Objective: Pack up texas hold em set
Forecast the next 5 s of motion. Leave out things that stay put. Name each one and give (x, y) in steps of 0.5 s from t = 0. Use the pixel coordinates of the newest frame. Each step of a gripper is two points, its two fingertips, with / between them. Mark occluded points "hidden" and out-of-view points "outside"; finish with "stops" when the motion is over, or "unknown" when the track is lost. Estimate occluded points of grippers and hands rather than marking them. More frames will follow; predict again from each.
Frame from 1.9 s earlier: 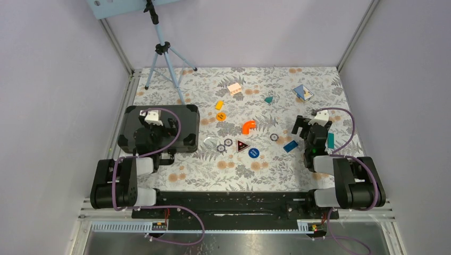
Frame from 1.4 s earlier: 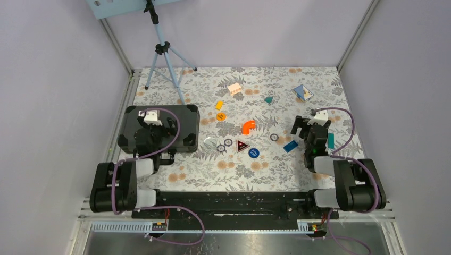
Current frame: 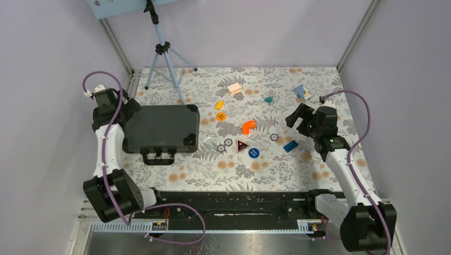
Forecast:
black poker case: (160, 130) (160, 130) (161, 130) (166, 131) (174, 131) (196, 130) (210, 128) (210, 128) (207, 128) (200, 129) (199, 129)
orange curved piece: (248, 127) (248, 127) (248, 127) (248, 127) (248, 127) (251, 126) (260, 123) stops
yellow round button: (221, 116) (221, 116) (221, 116) (221, 116) (222, 116) (233, 114) (245, 111) (245, 111) hidden hidden hidden
red and black triangle marker: (242, 146) (242, 146) (242, 146) (242, 146) (243, 146) (251, 147) stops
grey poker chip: (228, 142) (228, 142) (228, 142) (228, 142) (231, 142) (244, 142) (251, 139) stops
robot's left gripper: (120, 121)/(136, 107) (119, 127)/(135, 114) (120, 123)/(134, 111) (124, 122)/(136, 111) (137, 128)/(149, 116) (159, 129)/(172, 118) (172, 129)/(186, 119) (160, 133)/(174, 119) (164, 140)/(178, 127) (163, 143)/(177, 130) (162, 143)/(176, 130)
robot's right gripper: (286, 119)/(302, 126) (281, 121)/(296, 129) (281, 122)/(296, 129) (281, 120)/(296, 128) (281, 121)/(296, 130) (281, 125)/(296, 133) (280, 127)/(295, 136) (256, 109)/(268, 117) (232, 115)/(244, 122) (221, 114)/(234, 119) (220, 117)/(235, 119)

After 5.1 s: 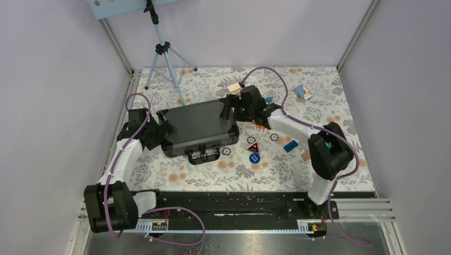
black poker case: (199, 129) (199, 129) (199, 129) (199, 129) (199, 129) (199, 129) (199, 128) (198, 126) (196, 120) (194, 113) (193, 111)
robot's left gripper: (161, 142)/(176, 129) (155, 138)/(170, 125) (160, 144)/(171, 130) (161, 145)/(172, 132) (162, 147)/(173, 134) (162, 144)/(174, 132) (159, 135)/(171, 123) (155, 120)/(167, 108) (151, 105)/(163, 93) (152, 110)/(165, 99) (153, 115)/(167, 103)
robot's right gripper: (221, 115)/(237, 117) (237, 117)/(254, 119) (231, 122)/(243, 127) (229, 124)/(240, 131) (227, 124)/(237, 130) (227, 124)/(237, 130) (226, 118)/(236, 125) (221, 104)/(231, 112) (206, 87)/(217, 96) (208, 72)/(218, 79) (209, 67)/(220, 74)

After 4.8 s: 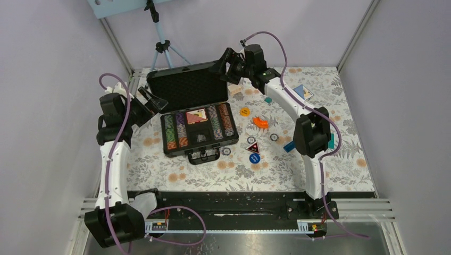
robot's left gripper: (153, 113)/(166, 101) (154, 117)/(167, 105) (154, 119)/(168, 108) (154, 122)/(168, 111) (157, 130)/(173, 120) (162, 138)/(180, 130) (166, 141)/(184, 134) (169, 141)/(187, 134) (171, 140)/(189, 134) (174, 140)/(191, 134) (175, 141)/(193, 135)
robot's right gripper: (209, 70)/(220, 77) (207, 66)/(218, 72) (208, 70)/(220, 75) (221, 78)/(234, 83) (254, 97)/(270, 103) (263, 114)/(280, 119) (267, 115)/(285, 119) (287, 77)/(305, 83) (292, 80)/(309, 87) (296, 89)/(313, 85) (302, 90)/(318, 85)

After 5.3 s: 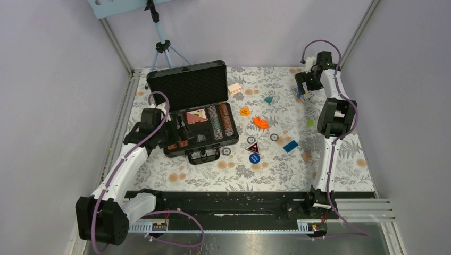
blue card deck: (303, 92) (304, 92) (304, 92) (304, 93) (304, 94) (302, 95) (300, 99) stops
robot's right gripper: (300, 94)/(315, 89) (304, 95)/(320, 90) (304, 93)/(321, 89) (298, 90)/(314, 86) (302, 94)/(318, 89) (299, 95)/(313, 90) (295, 100)/(309, 95) (294, 98)/(308, 95) (290, 99)/(306, 99) (291, 104)/(308, 103) (292, 106)/(307, 105)

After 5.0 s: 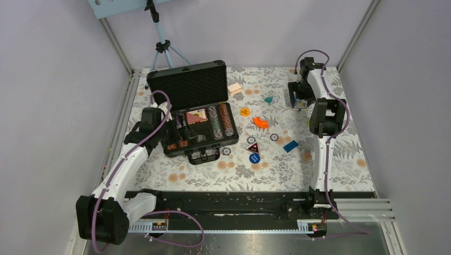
blue card deck: (300, 103) (300, 103) (300, 103) (300, 97) (281, 98) (237, 113) (206, 120) (201, 127) (199, 133) stops
robot's left gripper: (179, 140)/(196, 135) (179, 140)/(196, 135) (179, 140)/(196, 135) (179, 141)/(196, 135) (179, 140)/(195, 135) (169, 135)/(187, 130) (142, 137)/(162, 127) (135, 140)/(156, 128) stops
robot's right gripper: (293, 107)/(307, 106) (293, 108)/(306, 107) (293, 107)/(305, 107) (292, 104)/(304, 104) (280, 100)/(292, 99) (241, 124)/(250, 115) (210, 129)/(213, 117) (205, 136)/(203, 124) (207, 139)/(203, 128) stops

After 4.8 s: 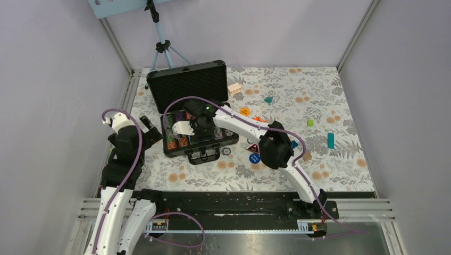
robot's right gripper: (207, 139)/(204, 128) (208, 139)/(205, 129) (208, 139)/(205, 129) (209, 139)/(206, 129) (210, 139)/(207, 129) (212, 140)/(208, 123) (214, 143)/(211, 125) (201, 109)/(216, 97) (192, 130)/(211, 129) (185, 128)/(202, 125) (188, 138)/(203, 134)

